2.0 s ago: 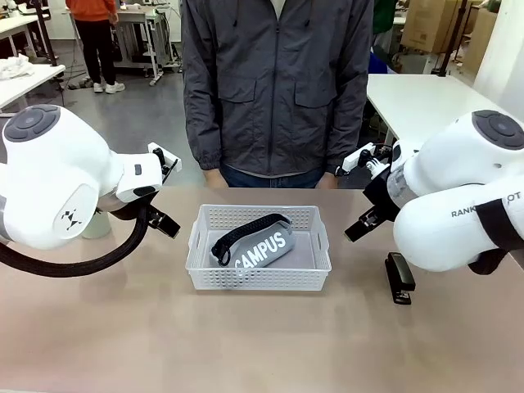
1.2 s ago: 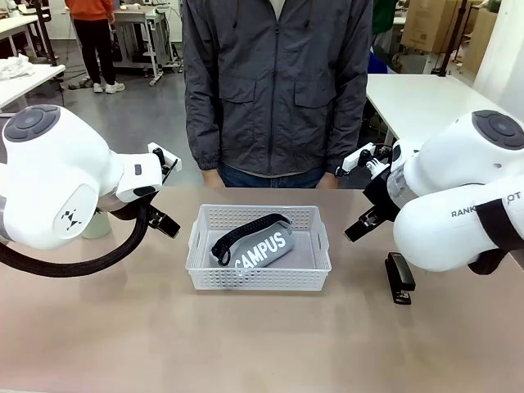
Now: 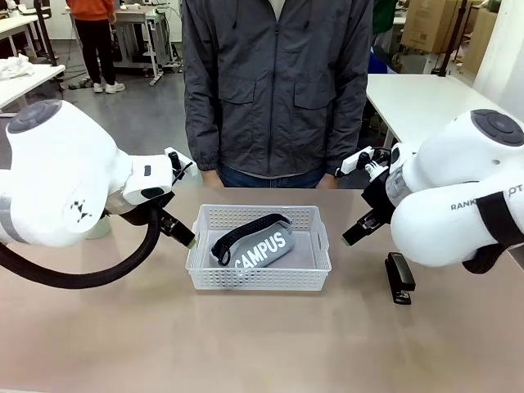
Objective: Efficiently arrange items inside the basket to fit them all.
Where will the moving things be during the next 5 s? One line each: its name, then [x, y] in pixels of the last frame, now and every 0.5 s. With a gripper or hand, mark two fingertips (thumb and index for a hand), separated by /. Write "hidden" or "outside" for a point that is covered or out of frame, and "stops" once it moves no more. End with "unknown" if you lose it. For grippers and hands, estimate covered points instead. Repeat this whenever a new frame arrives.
grey CAMPUS pencil case: [253, 243] [253, 243] [253, 243] [257, 233] [278, 227] [300, 241] stops
hand on the left: [224, 198]/[219, 210] [224, 198]/[219, 210] [241, 195]/[221, 211] [250, 218]/[215, 240] [276, 215]/[255, 237] [289, 217]/[284, 236] [259, 165]/[256, 172] [233, 194]/[228, 206] [210, 196]/[204, 208] [211, 196]/[206, 209] [220, 196]/[214, 208]
hand on the right: [314, 196]/[318, 209] [314, 196]/[318, 208] [290, 187]/[298, 201] [267, 197]/[280, 216] [279, 191]/[293, 206] [297, 195]/[308, 208] [309, 172]/[313, 180] [327, 194]/[332, 206] [299, 191]/[305, 204] [297, 192]/[303, 205] [307, 193]/[312, 205]
robot's left gripper: [194, 244]/[169, 226] [154, 210]/[136, 218] outside outside outside outside stops
robot's right gripper: [371, 226]/[344, 243] [406, 210]/[381, 195] outside outside outside outside outside outside outside/[493, 187] [510, 230]/[466, 200] [501, 229]/[458, 201]

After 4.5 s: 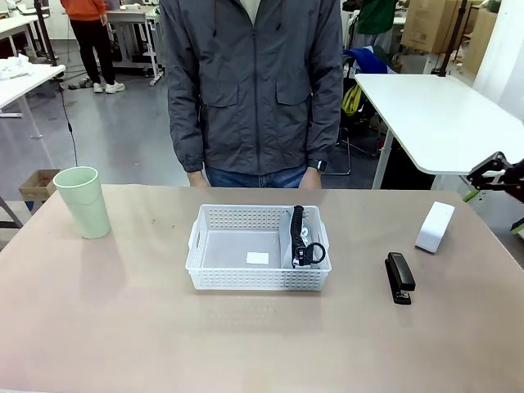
hand on the left: [211, 196]/[206, 209] [220, 196]/[214, 208] [229, 195]/[223, 208] [237, 194]/[232, 207] [227, 194]/[222, 208] [217, 195]/[212, 208] [217, 195]/[212, 208] [220, 194]/[214, 207] stops
hand on the right: [297, 192]/[303, 205] [307, 193]/[312, 205] [317, 193]/[322, 205] [327, 193]/[332, 205] [318, 194]/[323, 206] [309, 195]/[314, 207] [310, 196]/[314, 208] [313, 197]/[318, 209] stops
robot's right gripper: [510, 230]/[466, 200] [501, 229]/[458, 201] [487, 218]/[443, 203] [486, 212]/[443, 200] [472, 214]/[436, 193] [470, 218]/[434, 196] [456, 231]/[423, 210] [446, 243]/[414, 224] [437, 238]/[422, 230] [438, 240]/[421, 229] [442, 241]/[424, 230]

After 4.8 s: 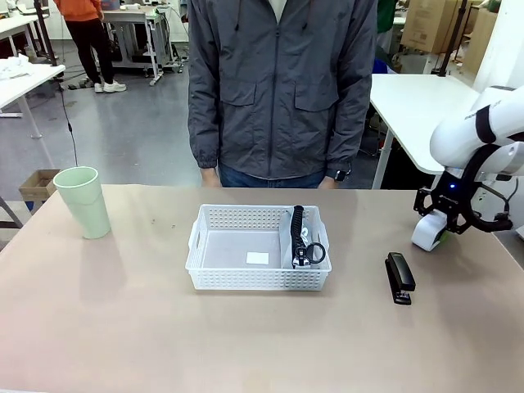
white rounded box: [435, 226] [454, 219] [481, 226] [486, 232] [481, 230] [423, 212] [337, 195] [263, 199] [245, 228] [250, 246] [251, 249]
robot's right gripper: [440, 240]/[422, 230] [453, 234]/[433, 223] [477, 243]/[464, 227] [487, 252]/[479, 237] [486, 251]/[478, 237] [422, 218]/[412, 213] [337, 196]/[325, 199] [264, 206]/[250, 211] [251, 235]/[236, 244] [259, 256]/[246, 266] [259, 256]/[247, 266]

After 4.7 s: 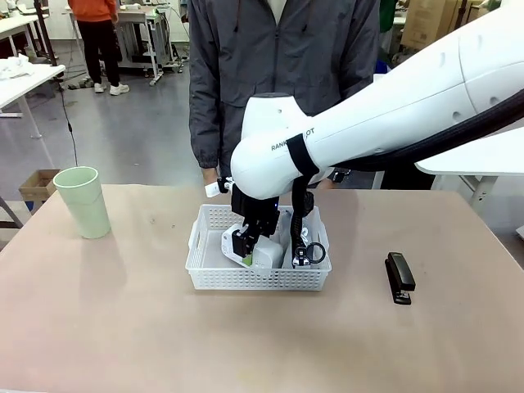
white rounded box: [251, 249] [251, 250] [251, 251] [251, 251] [251, 251] [251, 251] [261, 247] [272, 244] stops
hand on the left: [223, 193]/[217, 206] [223, 193]/[217, 206] [223, 193]/[217, 206] [223, 193]/[217, 206] [227, 189]/[218, 200] [229, 195]/[221, 209] [244, 209]/[240, 225] [251, 212]/[248, 227] [220, 193]/[215, 204] [201, 196]/[195, 207] [196, 204]/[191, 215]
hand on the right: [313, 196]/[318, 209] [313, 196]/[318, 209] [313, 196]/[318, 209] [312, 196]/[316, 209] [298, 188]/[304, 199] [271, 195]/[276, 213] [257, 215]/[257, 239] [263, 219]/[261, 241] [291, 195]/[294, 208] [295, 189]/[301, 201] [297, 195]/[303, 208]
robot's right gripper: [260, 255]/[247, 265] [262, 253]/[244, 266] [265, 253]/[242, 270] [264, 234]/[239, 251] [322, 191]/[290, 185] [455, 185]/[441, 148] outside outside stops

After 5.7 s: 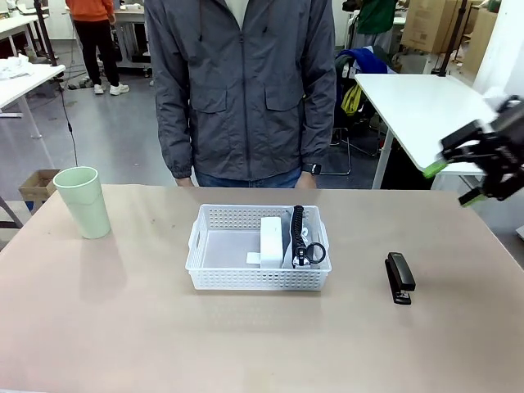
black stapler: [400, 278] [400, 278] [400, 278] [400, 278] [400, 278] [400, 278] [400, 278] [399, 278] [399, 278] [404, 267] [430, 237]
hand on the left: [198, 201]/[193, 213] [207, 197]/[201, 210] [218, 196]/[212, 209] [226, 196]/[220, 208] stops
hand on the right: [294, 195]/[300, 207] [299, 195]/[304, 207] [309, 196]/[314, 209] [317, 198]/[322, 210] [321, 199]/[326, 211] [322, 199]/[327, 211] [321, 199]/[326, 211] [319, 198]/[324, 210] stops
robot's right gripper: [456, 204]/[423, 176] [447, 211]/[397, 209] [446, 212]/[397, 211] [437, 235]/[391, 233] [423, 284]/[380, 280] [419, 291]/[377, 287] [408, 288]/[379, 283] [400, 285]/[383, 283] [398, 284]/[382, 282] [408, 279]/[392, 276] [425, 225]/[415, 221]

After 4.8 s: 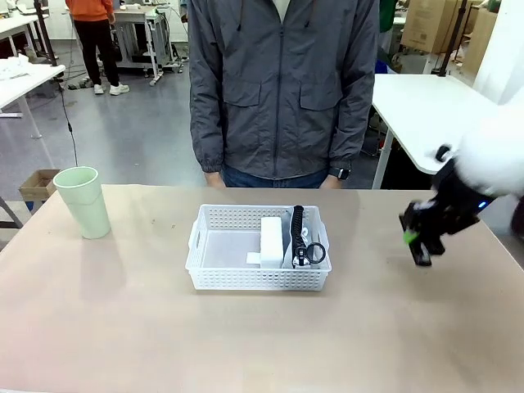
black stapler: [421, 237] [445, 237] [446, 238] [380, 219] [313, 199] [269, 202] [237, 214] [235, 232] [233, 239] [237, 245] [237, 246]
robot's right gripper: [421, 241]/[406, 238] [434, 245]/[429, 244] [435, 243]/[429, 243] [413, 234]/[407, 237] [318, 208]/[313, 214] [254, 197]/[248, 206] [239, 215]/[229, 221] [239, 235]/[229, 241] [236, 240]/[226, 246] [243, 236]/[224, 248] [246, 235]/[222, 251]

